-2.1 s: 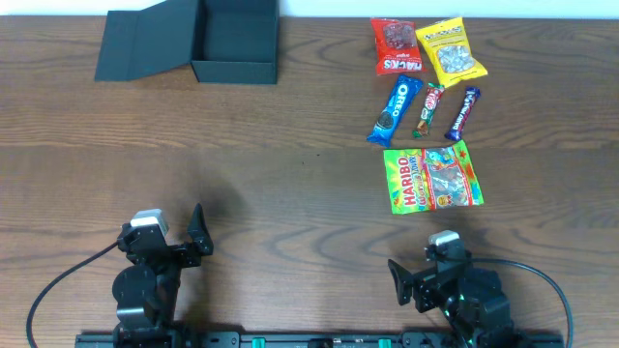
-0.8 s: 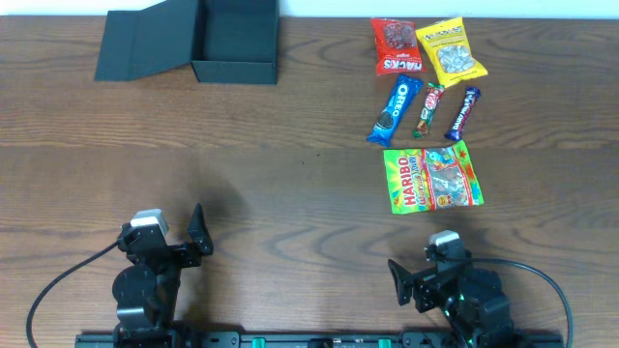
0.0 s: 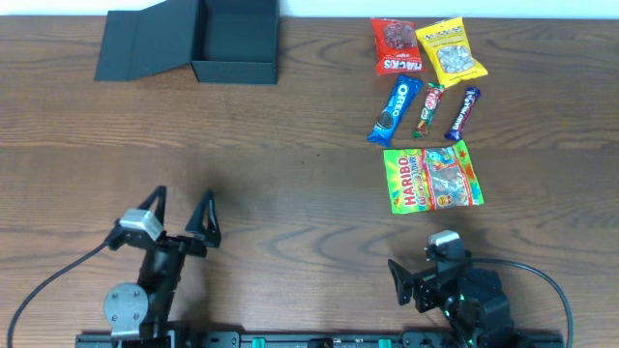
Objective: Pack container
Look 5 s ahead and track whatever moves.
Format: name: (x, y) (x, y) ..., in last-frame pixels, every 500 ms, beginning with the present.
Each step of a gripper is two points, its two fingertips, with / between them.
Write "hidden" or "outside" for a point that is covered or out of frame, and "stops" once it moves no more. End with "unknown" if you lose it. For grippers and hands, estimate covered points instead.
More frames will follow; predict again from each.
black box with hinged lid: (193, 41) (193, 41) (193, 41) (193, 41) (197, 75) (198, 97) (198, 102) (198, 102) (197, 102) (194, 116) (236, 113)
left gripper: (161, 187)/(210, 190) (155, 118)/(209, 122) (197, 39)/(242, 39) (224, 60)/(267, 62) (224, 95)/(260, 101) (221, 102)/(258, 108) (227, 73)/(267, 77) (243, 73)/(277, 78) (260, 102)/(284, 109) (274, 124)/(292, 130) (290, 151)/(310, 149)

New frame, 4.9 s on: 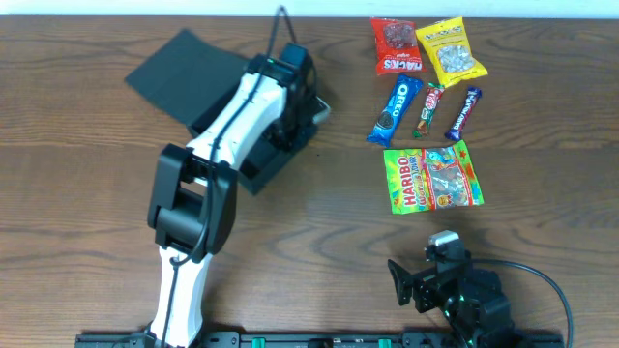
black box with hinged lid: (225, 109) (278, 129) (278, 129) (278, 129) (278, 129) (278, 129) (278, 129) (285, 125) (293, 121) (301, 118) (301, 118)
left gripper: (286, 141)/(306, 141) (306, 189)/(327, 182) (323, 170)/(348, 160) (302, 119)/(325, 127) (263, 137)/(287, 136) (250, 155)/(279, 147) (233, 174)/(269, 159) (237, 167)/(268, 156) (241, 159)/(266, 154) (246, 152)/(265, 152) (252, 78)/(288, 80)

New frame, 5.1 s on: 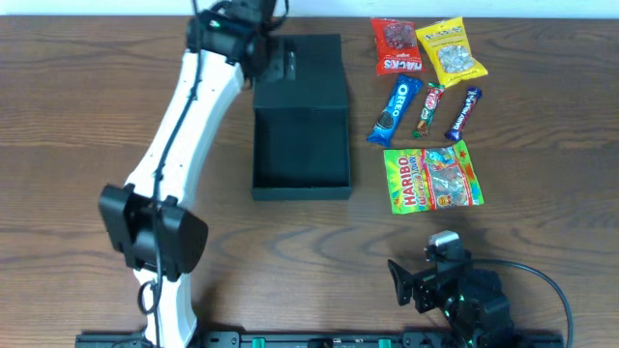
green Haribo bag: (432, 178) (432, 178) (432, 178) (432, 178) (432, 178) (432, 178) (432, 178) (433, 178) (429, 188) (405, 164) (353, 140)
left gripper: (253, 64)/(292, 66) (226, 21)/(265, 21) (228, 21)/(267, 21) (230, 20)/(270, 20) (232, 19)/(272, 19) (232, 21)/(271, 21) (232, 23)/(271, 23) (232, 25)/(271, 25) (232, 25)/(271, 25) (216, 25)/(255, 24) (193, 28)/(232, 24)
right gripper: (390, 260)/(432, 246) (387, 249)/(431, 238) (406, 215)/(435, 196) (426, 181)/(438, 154) (445, 147)/(441, 112) (439, 159)/(445, 124) (433, 172)/(448, 135) (440, 171)/(450, 145) (443, 173)/(446, 158) (426, 153)/(428, 140) (380, 135)/(382, 122)

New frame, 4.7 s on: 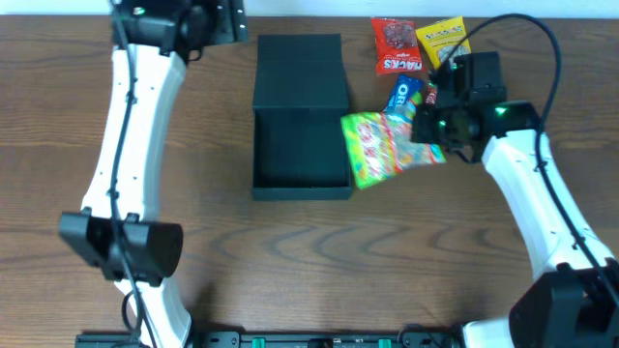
green Haribo bag: (391, 144) (328, 137) (298, 144) (298, 156) stops
blue Oreo pack: (395, 110) (395, 110) (395, 110) (395, 110) (395, 110) (395, 110) (394, 111) (398, 115) (380, 123) (356, 131) (333, 139)
left gripper: (205, 25)/(244, 23) (186, 29)/(224, 25) (178, 32)/(216, 26) (176, 33)/(213, 27) (174, 33)/(211, 27) (174, 33)/(211, 27) (174, 33)/(211, 27) (174, 33)/(211, 27) (167, 33)/(203, 27) (157, 33)/(193, 26) (148, 33)/(184, 25)
right gripper: (416, 137)/(418, 124) (356, 133)/(358, 121) (324, 141)/(328, 129) (313, 145)/(322, 125) (349, 118)/(371, 114) (374, 109)/(403, 124) (372, 118)/(401, 134) (380, 125)/(401, 134) (364, 131)/(386, 137) (342, 138)/(366, 141) (319, 145)/(346, 145)

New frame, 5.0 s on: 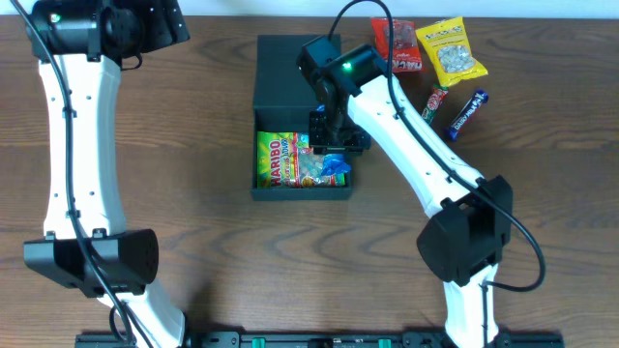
blue Oreo pack: (333, 139) (331, 150) stops
right gripper: (319, 145)/(346, 145) (308, 150)/(354, 153) (315, 145)/(351, 145) (319, 163)/(346, 162) (318, 167)/(343, 165) (319, 167)/(344, 164) (353, 126)/(378, 129) (393, 55)/(421, 66) (388, 41)/(415, 49) (385, 38)/(409, 44) (389, 38)/(408, 42)

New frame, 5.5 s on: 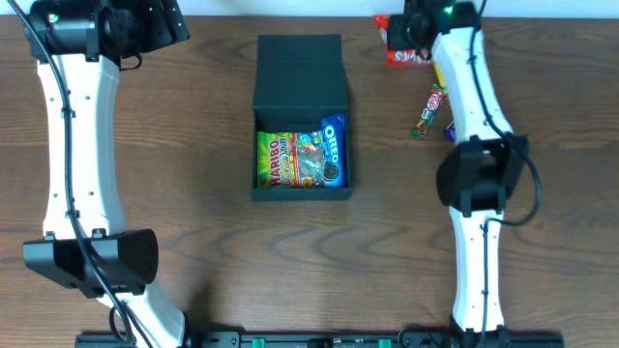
red Hacks bag: (404, 39) (354, 53) (363, 102) (295, 128) (289, 142) (282, 157) stops
right gripper: (393, 37)/(406, 41) (352, 52)/(366, 48) (364, 104)/(377, 99) (288, 130)/(302, 128) (279, 140)/(294, 137) (269, 151)/(286, 147) (270, 160)/(290, 154) (275, 160)/(298, 151) (364, 99)/(389, 99) (434, 51)/(462, 58) (430, 54)/(458, 58)

